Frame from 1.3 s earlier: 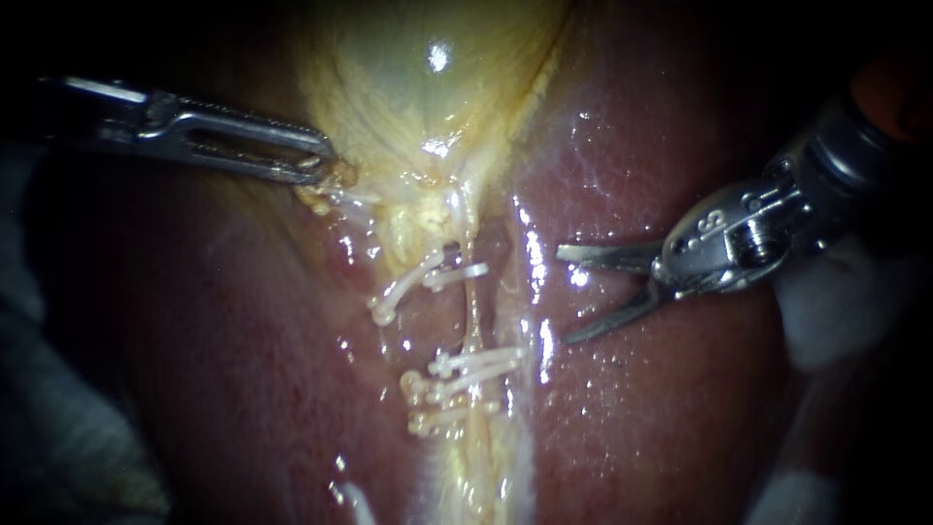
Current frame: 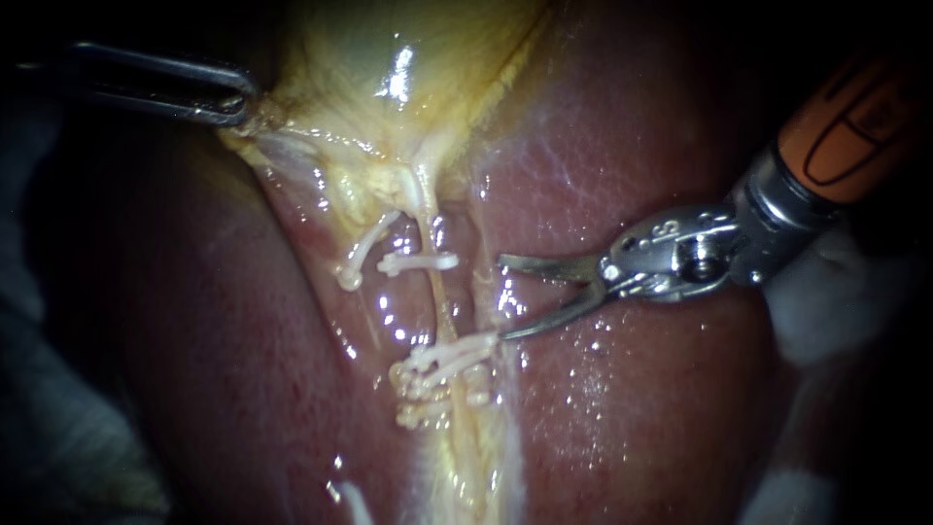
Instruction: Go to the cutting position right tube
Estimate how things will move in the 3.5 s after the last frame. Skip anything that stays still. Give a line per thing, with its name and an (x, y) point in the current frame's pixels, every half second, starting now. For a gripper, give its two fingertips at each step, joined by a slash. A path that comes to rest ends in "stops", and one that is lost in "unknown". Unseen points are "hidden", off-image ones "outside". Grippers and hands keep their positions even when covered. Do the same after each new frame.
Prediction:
thin pale tube with white clips: (442, 311) (442, 311) (442, 311) (440, 311) (432, 318) (424, 319) (435, 331) (442, 338)
right gripper: (499, 260)/(500, 337) (455, 269)/(460, 340) (412, 278)/(419, 344) (366, 280)/(372, 343) (351, 303)/(360, 370) (332, 308)/(351, 376) (334, 320)/(342, 348) (335, 327)/(337, 331)

